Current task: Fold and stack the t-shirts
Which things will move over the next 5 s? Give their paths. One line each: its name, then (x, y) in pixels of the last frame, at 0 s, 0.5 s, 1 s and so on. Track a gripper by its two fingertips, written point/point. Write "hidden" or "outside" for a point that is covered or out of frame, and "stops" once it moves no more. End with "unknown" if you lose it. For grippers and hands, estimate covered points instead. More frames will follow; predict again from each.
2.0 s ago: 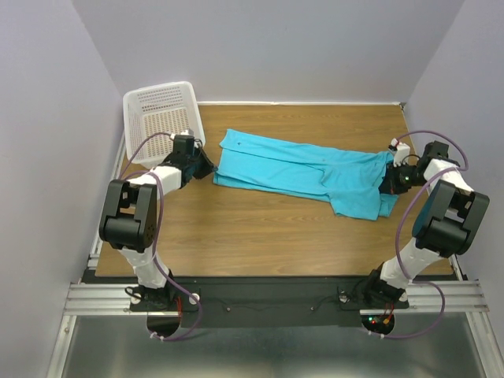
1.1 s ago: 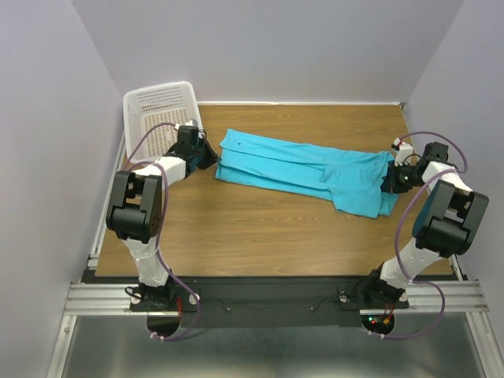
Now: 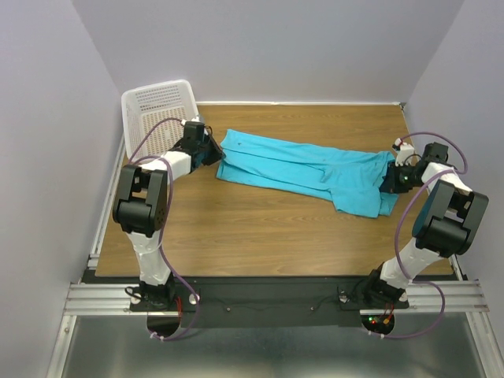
left gripper: (223, 157)/(224, 154) (221, 139)/(231, 130) (196, 160)/(204, 156) (197, 179)/(205, 176) stops
right gripper: (379, 189)/(381, 191) (378, 180)/(388, 186) (365, 223)/(381, 226) (356, 221)/(370, 224) (347, 214)/(358, 218) (344, 210)/(350, 212) (346, 189)/(350, 191) (349, 169)/(353, 172) (344, 158)/(351, 166) (343, 195)/(350, 200) (343, 198)/(350, 202)

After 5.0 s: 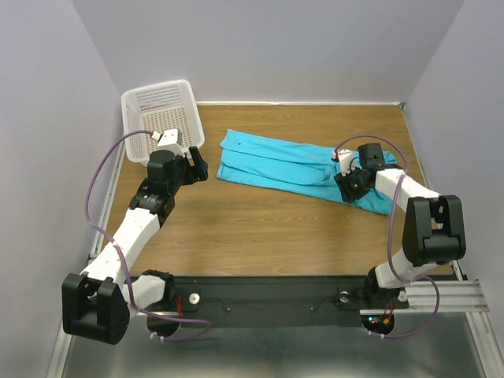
right gripper: (343, 198)/(350, 202) (348, 198)/(352, 201) (356, 190)/(359, 191) (345, 195)/(351, 200) (343, 198)/(350, 202) (348, 200)/(353, 202) (354, 189)/(357, 191) (362, 174)/(365, 175) (369, 169)/(372, 171) (374, 165)/(377, 167) (379, 164)/(382, 166)

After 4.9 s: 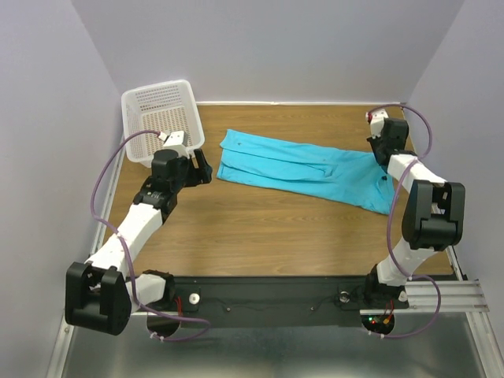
left gripper: (202, 183)/(210, 181) (203, 184)/(211, 183) (207, 183)/(215, 181) (220, 176)/(226, 174) (227, 171)/(232, 168) (233, 166)/(237, 163) (235, 163)/(237, 160) (235, 152)/(237, 149) (233, 149)/(238, 146) (223, 164)/(231, 161) (220, 183)/(228, 180)
right gripper: (378, 164)/(381, 165) (380, 167)/(383, 169) (378, 171)/(383, 173) (373, 173)/(381, 174) (369, 176)/(380, 176) (366, 177)/(380, 176) (365, 177)/(379, 176) (365, 177)/(379, 176) (365, 178)/(379, 177) (378, 184)/(392, 186) (376, 191)/(391, 194)

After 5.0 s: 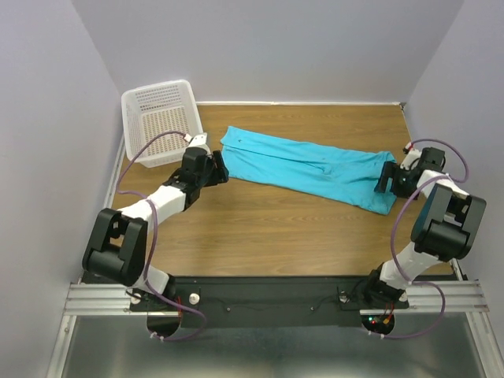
turquoise t-shirt: (308, 169) (308, 169) (308, 169) (306, 178) (304, 184) (303, 190) (305, 190) (313, 186) (322, 182) stops
left gripper: (220, 183)/(228, 180) (225, 179)/(232, 176) (226, 174)/(228, 172) (222, 198)/(224, 195) (226, 196)/(232, 193) (229, 193)/(239, 190) (225, 185)/(234, 183) (232, 176)/(242, 174) (269, 150)/(281, 144) (292, 171)/(302, 171) (288, 167)/(295, 166)
right gripper: (376, 191)/(391, 194) (376, 188)/(392, 191) (376, 185)/(393, 188) (378, 183)/(395, 187) (382, 186)/(397, 189) (386, 189)/(400, 191) (391, 190)/(396, 192) (397, 170)/(401, 173) (395, 152)/(406, 154) (380, 174)/(395, 176) (376, 180)/(393, 183)

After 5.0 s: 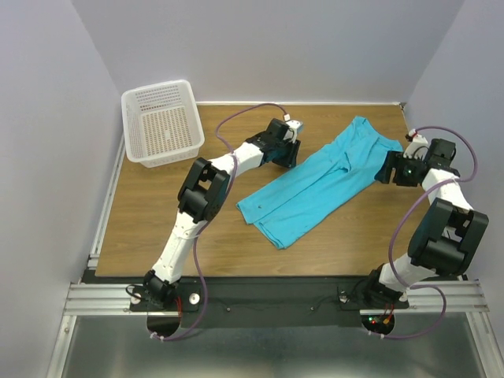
turquoise t-shirt: (320, 182) (320, 182) (316, 182) (310, 182) (301, 183) (290, 184) (279, 186) (276, 187) (276, 187) (281, 189) (288, 195)
left gripper: (288, 167)/(295, 166) (291, 169)/(297, 169) (287, 170)/(293, 170) (280, 170)/(283, 169) (264, 168)/(267, 166) (236, 163)/(242, 161) (208, 159)/(217, 156) (181, 171)/(191, 167) (178, 176)/(188, 172) (184, 182)/(194, 178) (203, 192)/(216, 181)
right gripper: (376, 180)/(393, 183) (375, 181)/(393, 184) (375, 181)/(393, 185) (375, 181)/(393, 184) (359, 190)/(376, 192) (316, 214)/(335, 213) (274, 238)/(293, 233) (251, 275)/(270, 261) (243, 267)/(252, 261) (264, 274)/(269, 270) (288, 281)/(294, 278)

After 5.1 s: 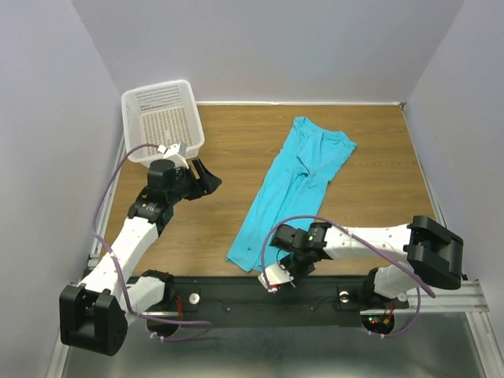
turquoise t-shirt: (290, 196) (290, 196) (290, 196) (290, 196) (290, 196) (287, 194) (270, 190) stops
left gripper: (208, 194)/(221, 182) (224, 180)/(239, 172) (278, 150)/(287, 146) (281, 146)/(289, 143) (288, 150)/(295, 147) (283, 146)/(285, 144) (248, 144)/(251, 141) (242, 132)/(250, 125) (241, 141)/(250, 134) (218, 202)/(232, 191) (225, 244)/(239, 239)
right gripper: (293, 283)/(298, 279) (294, 214)/(320, 221) (357, 187)/(373, 190) (358, 181)/(375, 187) (364, 180)/(381, 187) (365, 179)/(383, 186) (359, 181)/(376, 188) (343, 181)/(358, 188) (316, 207)/(335, 210) (298, 252)/(317, 250) (302, 270)/(323, 265)

